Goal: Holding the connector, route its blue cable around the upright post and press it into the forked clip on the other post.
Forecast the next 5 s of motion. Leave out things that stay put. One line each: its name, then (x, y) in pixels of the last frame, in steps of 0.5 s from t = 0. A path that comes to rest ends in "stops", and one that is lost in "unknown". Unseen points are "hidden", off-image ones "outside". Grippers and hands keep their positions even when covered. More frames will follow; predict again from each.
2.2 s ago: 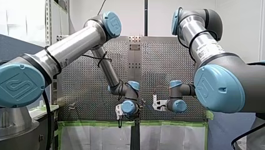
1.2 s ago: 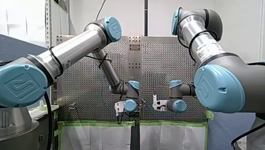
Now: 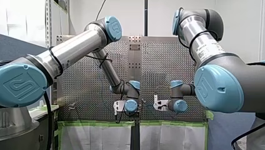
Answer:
thin blue cable with connector: (118, 94) (119, 94) (120, 94) (120, 94) (120, 94) (121, 94) (121, 94) (122, 94) stops
robot's left gripper: (132, 105) (132, 104) (134, 106) (135, 105) stops
robot's right gripper: (162, 104) (164, 103) (166, 103) (167, 102) (167, 101) (168, 101) (169, 103) (169, 103) (171, 101) (171, 99) (172, 99)

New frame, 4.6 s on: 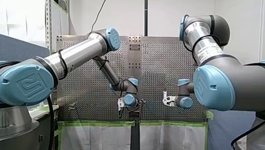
robot's left gripper: (136, 103) (136, 104) (134, 104) (136, 107) (139, 106) (141, 107) (142, 105) (142, 105) (142, 105) (141, 100) (141, 92)

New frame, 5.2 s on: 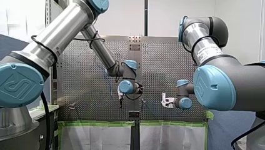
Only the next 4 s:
thin blue cable with connector: (120, 91) (119, 90) (117, 90) (115, 90) (113, 90) (111, 90) (110, 90) (109, 88) (108, 87)
robot's left gripper: (140, 89) (137, 81) (136, 74) (131, 67) (120, 73) (110, 84) (112, 90) (112, 93) (112, 93)
robot's right gripper: (170, 102) (169, 102) (168, 102) (167, 102) (167, 102) (167, 102) (166, 102) (168, 96) (167, 88)

